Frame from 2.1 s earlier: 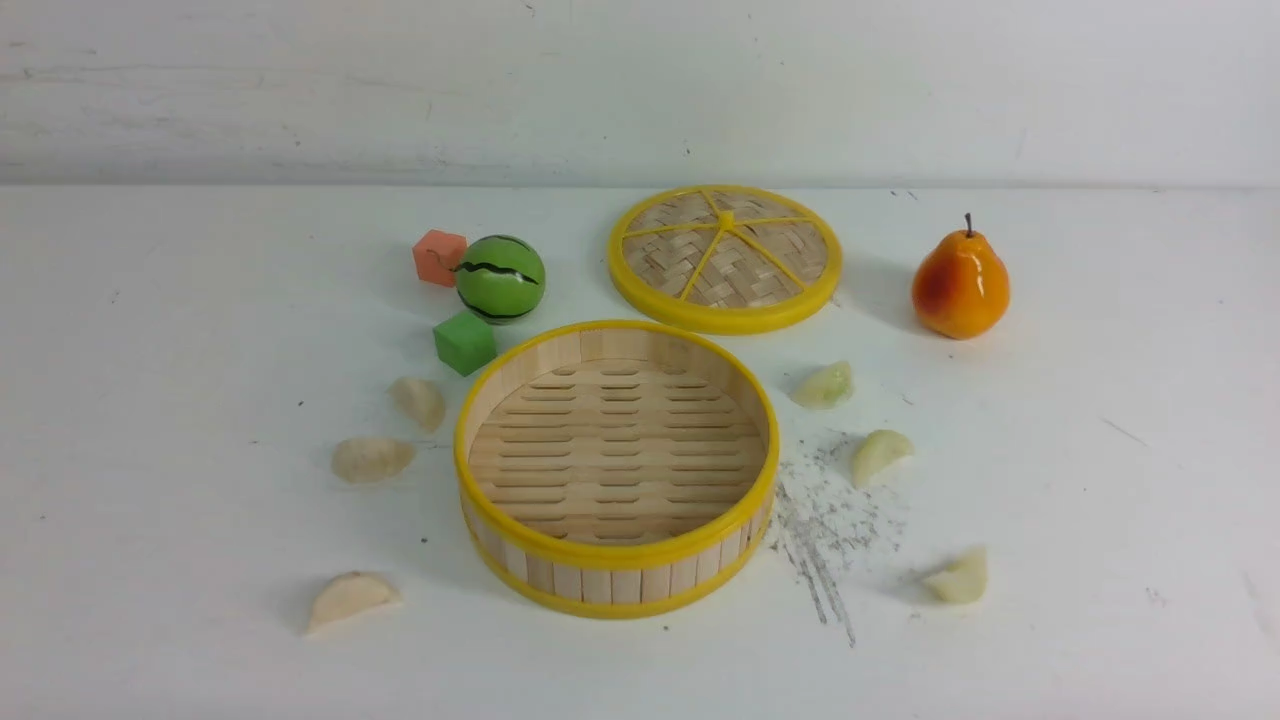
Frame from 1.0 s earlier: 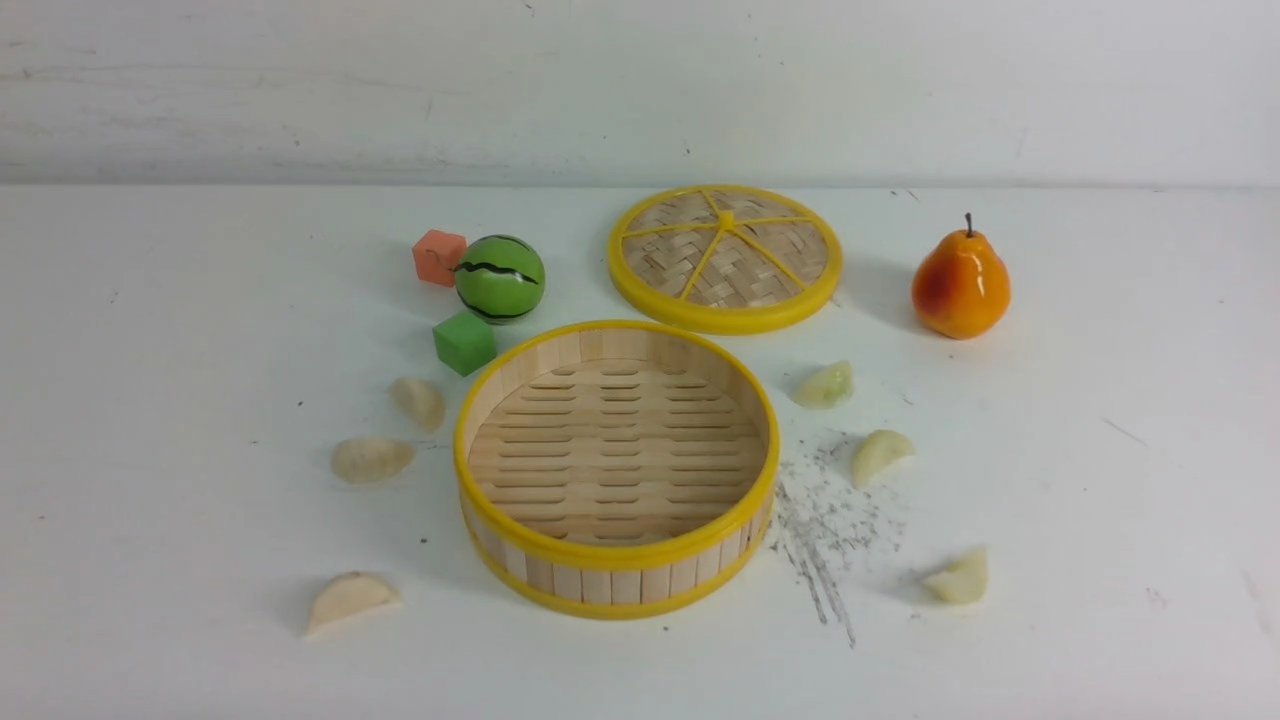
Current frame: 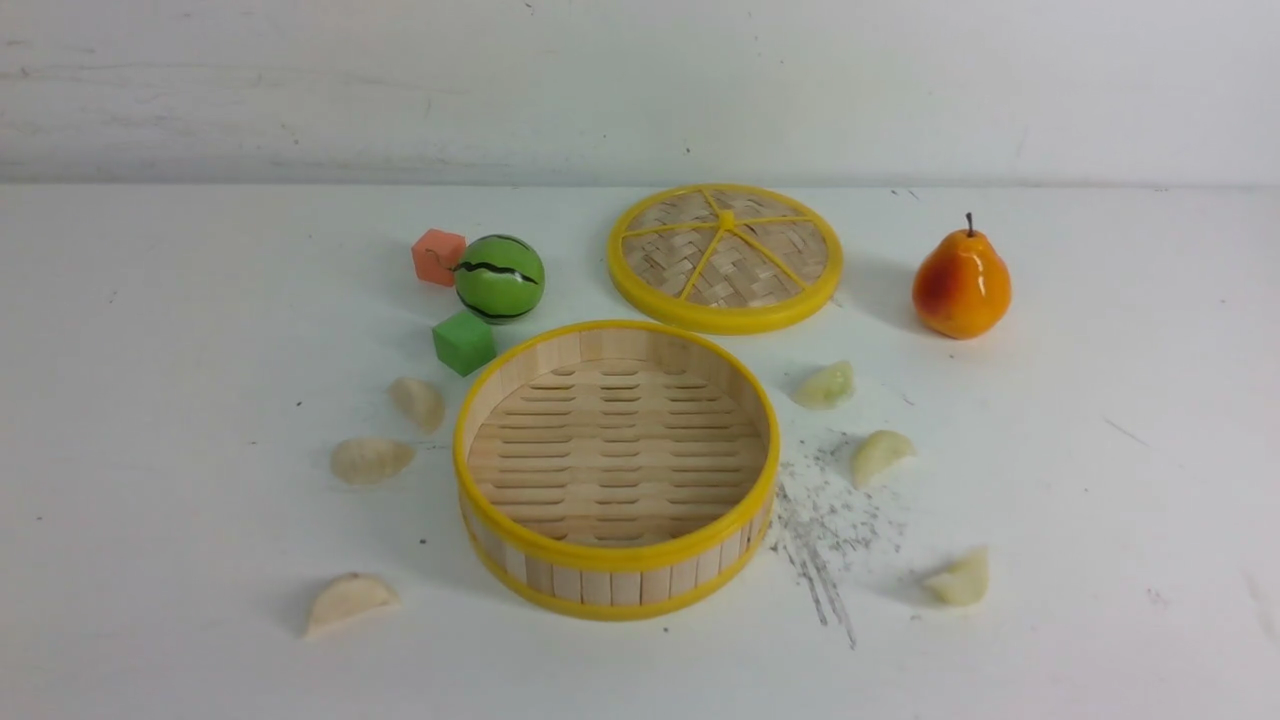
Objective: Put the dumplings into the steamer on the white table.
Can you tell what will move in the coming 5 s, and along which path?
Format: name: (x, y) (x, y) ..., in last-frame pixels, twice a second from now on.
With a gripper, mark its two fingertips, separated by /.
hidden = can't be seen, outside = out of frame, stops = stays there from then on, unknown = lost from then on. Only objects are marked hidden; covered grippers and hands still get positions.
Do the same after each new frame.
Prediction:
white dumpling: (352, 600) (352, 600) (352, 600) (411, 547) (484, 482) (558, 416) (566, 430) stops
white dumpling: (372, 460) (372, 460) (372, 460) (372, 460) (372, 460) (372, 460) (372, 460) (372, 462) (370, 466) (362, 454) (534, 375)
robot's left gripper: outside (63, 364)/(63, 364) (257, 562)/(292, 561) (358, 573)/(405, 623) (385, 473)/(420, 481) (560, 391)/(591, 400) (471, 309)/(540, 319) (300, 454)/(362, 423) (338, 484)/(381, 460) (338, 490)/(373, 481) (559, 353)/(594, 356)
robot's right gripper: outside outside (1164, 676)/(1165, 676) (1084, 694)/(1086, 693) (1079, 679)/(1080, 678) (1073, 669)/(1076, 667) (1073, 668)/(1076, 666) (1070, 661)/(1074, 659) stops

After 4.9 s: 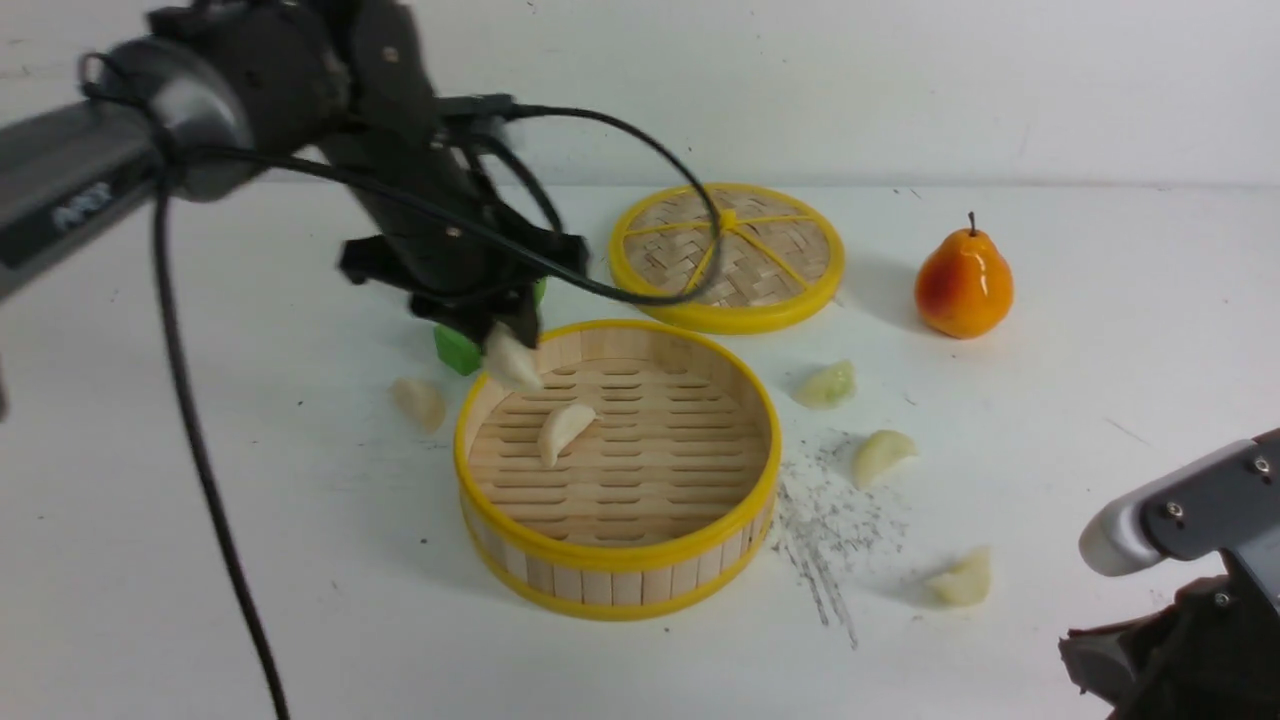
white dumpling: (512, 360) (620, 436) (640, 438) stops
white dumpling: (418, 402) (418, 402) (418, 402) (417, 402) (443, 382) (593, 321) (704, 443) stops
pale green dumpling: (958, 578) (958, 578) (958, 578) (958, 578) (958, 578) (958, 578) (958, 578) (958, 578) (958, 578) (950, 586) (936, 552)
robot's left gripper: (490, 338)/(526, 338) (628, 402)/(656, 418) (564, 288)/(619, 309) (387, 397)/(441, 386) (395, 406)/(428, 399) (631, 336)/(667, 334) (692, 427)/(746, 437) (515, 62)/(527, 64) (47, 364)/(47, 364) outside outside
robot's right gripper: (1066, 658)/(1072, 655) (1067, 658)/(1074, 654) (1066, 658)/(1074, 653) (1065, 656)/(1073, 652) (1055, 675)/(1064, 670) (1045, 674)/(1057, 667) (1039, 679)/(1054, 671) (952, 583)/(1043, 548) (941, 514)/(1019, 523) (915, 565)/(979, 580) (928, 570)/(966, 570)

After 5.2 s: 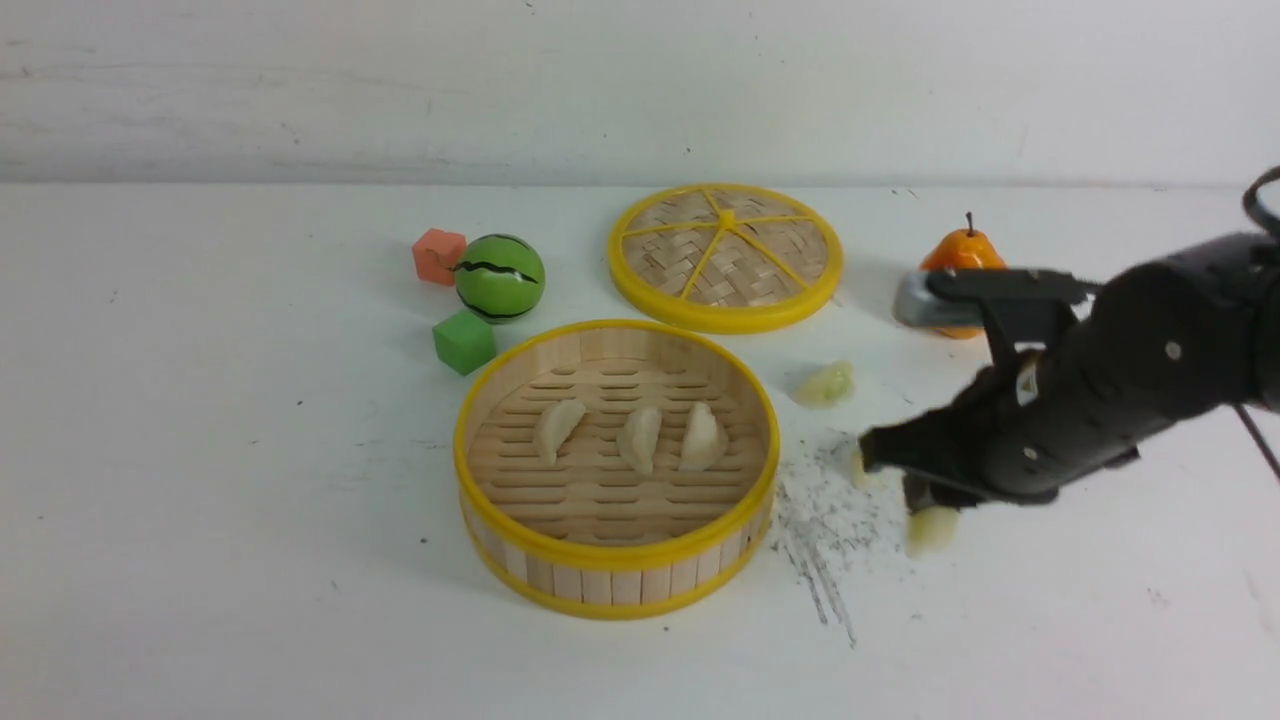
pale green dumpling: (930, 526) (640, 494) (564, 497) stops
pale green dumpling: (880, 456) (880, 456) (880, 456) (875, 455) (866, 454) (845, 424) (728, 420) (607, 485) stops
robot's right gripper: (912, 505)/(948, 504) (591, 439)/(622, 440) (547, 465)/(601, 463) (851, 296)/(924, 296) (832, 441)/(893, 450) (862, 457)/(894, 455) (630, 414)/(662, 410) (582, 480)/(615, 476) (644, 355)/(702, 357) (814, 369)/(866, 383) (820, 362)/(871, 376)

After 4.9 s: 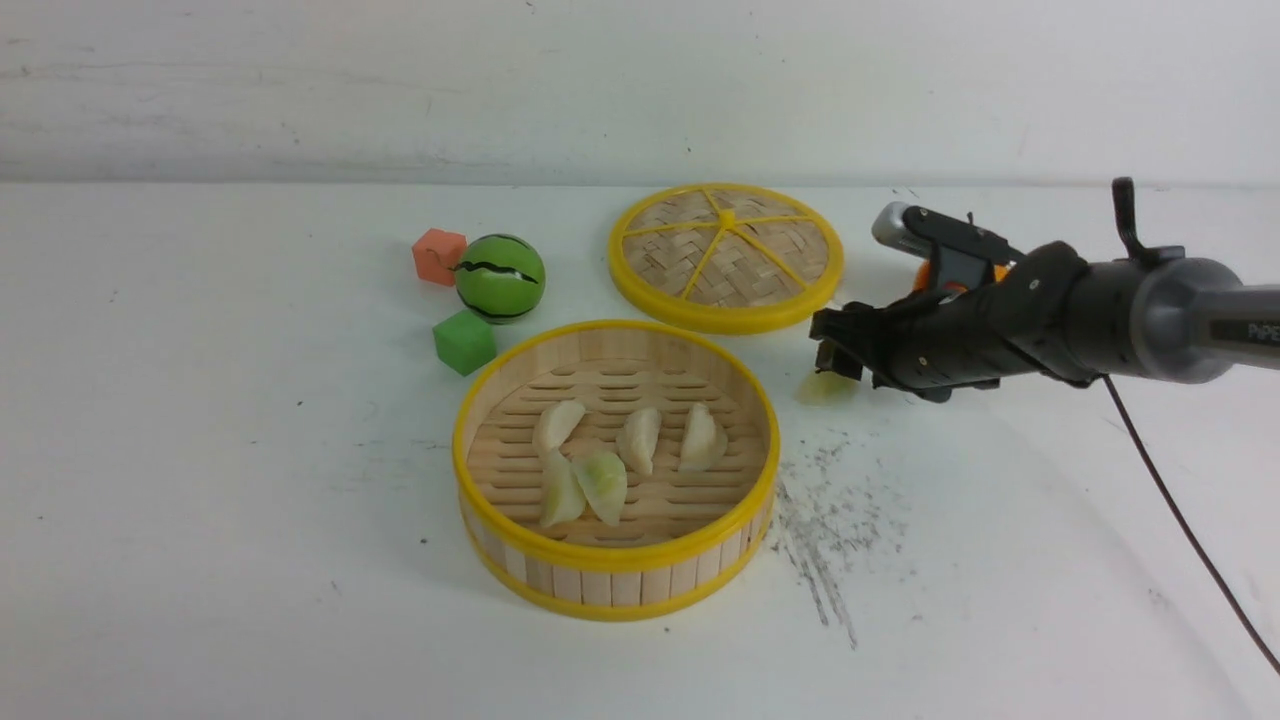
pale green dumpling: (824, 384) (831, 402) (838, 420) (808, 454) (703, 454) (685, 487) stops
robot's right gripper: (826, 362)/(877, 378) (799, 379)/(841, 389) (815, 412)/(835, 410) (835, 440)/(854, 435) (687, 364)/(707, 357) (661, 461)/(687, 452) (811, 242)/(834, 225) (1171, 410)/(1171, 410) outside outside outside

